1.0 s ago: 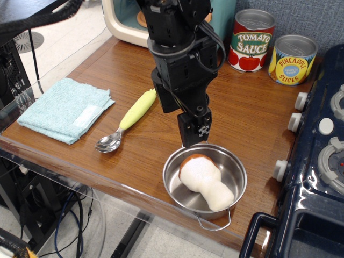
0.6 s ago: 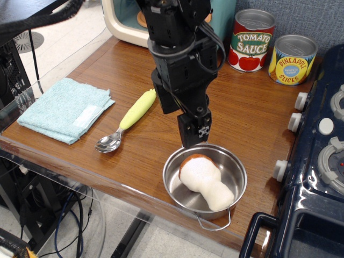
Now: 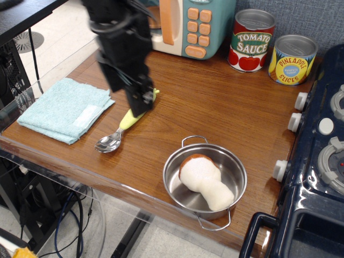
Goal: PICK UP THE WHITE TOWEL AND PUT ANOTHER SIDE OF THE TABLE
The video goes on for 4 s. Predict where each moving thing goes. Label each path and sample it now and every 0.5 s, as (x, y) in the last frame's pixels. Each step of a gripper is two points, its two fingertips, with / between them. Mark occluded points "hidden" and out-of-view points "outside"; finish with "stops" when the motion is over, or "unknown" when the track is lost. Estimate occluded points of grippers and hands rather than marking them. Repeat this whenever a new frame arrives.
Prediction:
light blue folded towel: (66, 110) (66, 110) (66, 110) (69, 106) (75, 99) (101, 79) (123, 72) (129, 74) (134, 74)
black robot gripper: (115, 90)/(138, 116) (68, 85)/(94, 106) (43, 98)/(69, 116) (50, 101)/(74, 117) (57, 95)/(81, 109) (85, 76)/(108, 88) (107, 69)/(130, 81) (111, 60)/(135, 72) (114, 42)/(140, 54)

